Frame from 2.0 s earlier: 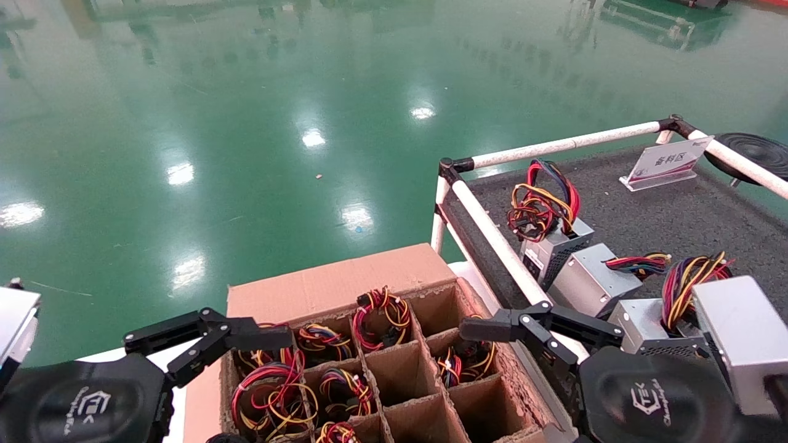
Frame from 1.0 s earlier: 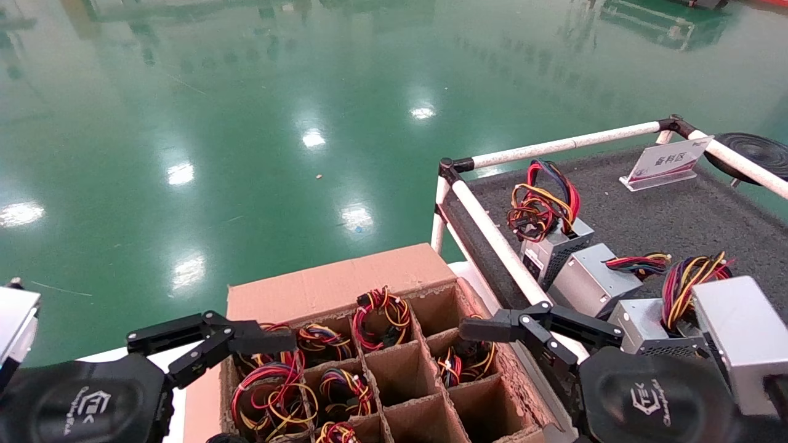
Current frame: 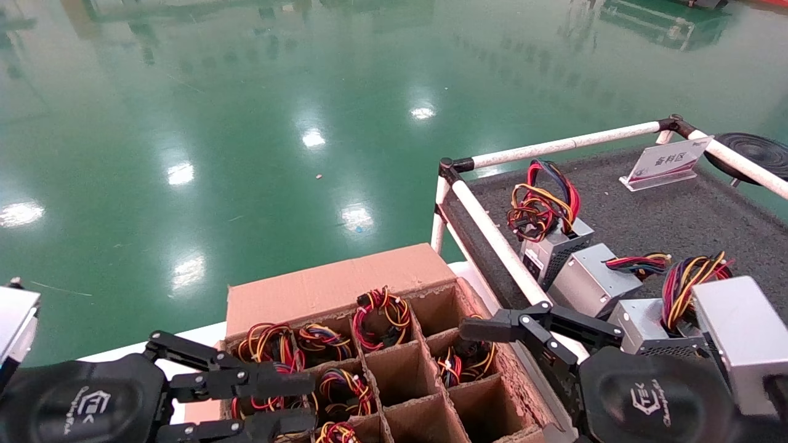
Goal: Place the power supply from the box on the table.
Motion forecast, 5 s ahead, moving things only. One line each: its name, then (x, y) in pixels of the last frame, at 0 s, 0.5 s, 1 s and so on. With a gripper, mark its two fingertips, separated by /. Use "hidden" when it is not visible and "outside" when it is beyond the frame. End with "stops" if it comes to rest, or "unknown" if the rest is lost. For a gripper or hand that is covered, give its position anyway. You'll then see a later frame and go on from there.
left gripper: (314, 384)/(314, 421) (314, 395)/(313, 406) (313, 389)/(313, 413) (309, 372)/(303, 428) (301, 355)/(274, 435) (292, 338)/(246, 442) stops
right gripper: (461, 329)/(465, 442) (461, 329)/(465, 442) (461, 328)/(458, 442) (455, 321)/(438, 428) (434, 309)/(414, 397) (414, 297)/(390, 365) (405, 284)/(378, 345) (398, 276)/(366, 331) (387, 285)/(360, 334) (378, 288)/(357, 322) (370, 295)/(361, 309)

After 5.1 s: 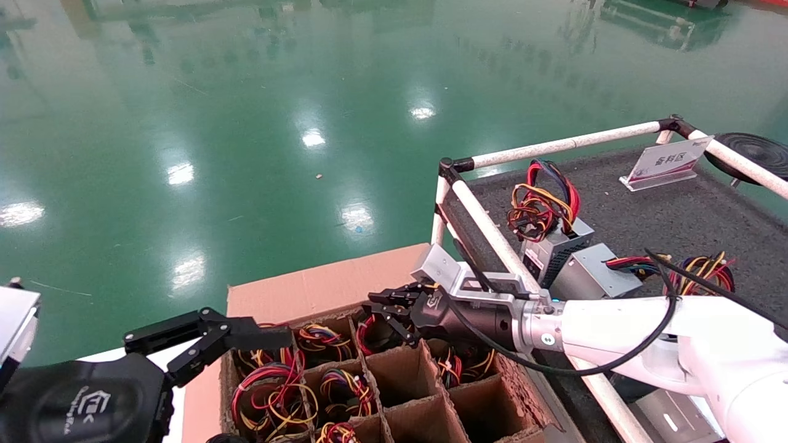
gray power supply with colored cables: (383, 329) (381, 329) (383, 314) (390, 276) (457, 168) (561, 112) (620, 108) (633, 139) (640, 173) (618, 189) (617, 195)
right gripper: (368, 297)/(362, 306) (364, 293)/(360, 300) (369, 250)/(367, 255) (391, 149)/(388, 155) outside outside outside (717, 10)/(709, 12) (705, 37)/(698, 42) (666, 65)/(658, 72) (667, 85)/(659, 91)

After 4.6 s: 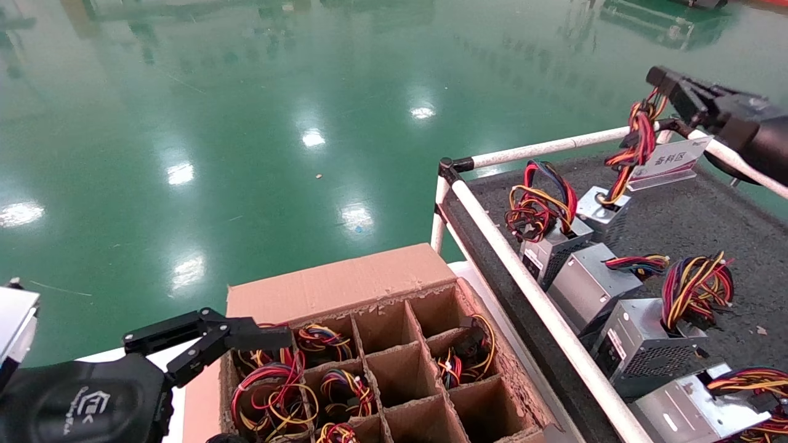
gray power supply with colored cables: (612, 192) (618, 196) (616, 202) (595, 209) stops
right gripper: (656, 71)/(649, 78) (669, 88)/(662, 95) (682, 101)/(670, 107) (693, 98)/(662, 106) (697, 99)/(649, 109) (660, 93)/(612, 110) (617, 113)/(572, 145) (564, 170)/(527, 231) (512, 227)/(483, 318) (461, 331)/(464, 427) (457, 337)/(465, 442)

